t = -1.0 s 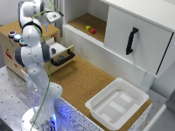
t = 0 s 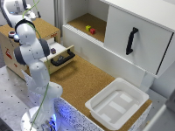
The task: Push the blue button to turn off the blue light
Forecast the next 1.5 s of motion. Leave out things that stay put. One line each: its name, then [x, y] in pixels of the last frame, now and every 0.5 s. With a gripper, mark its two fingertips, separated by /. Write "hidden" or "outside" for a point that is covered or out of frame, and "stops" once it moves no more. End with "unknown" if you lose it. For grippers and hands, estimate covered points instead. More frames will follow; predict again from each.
gripper: [29, 24]/[18, 26] [26, 24]/[15, 27] [24, 26]/[15, 28] [21, 28]/[19, 29]

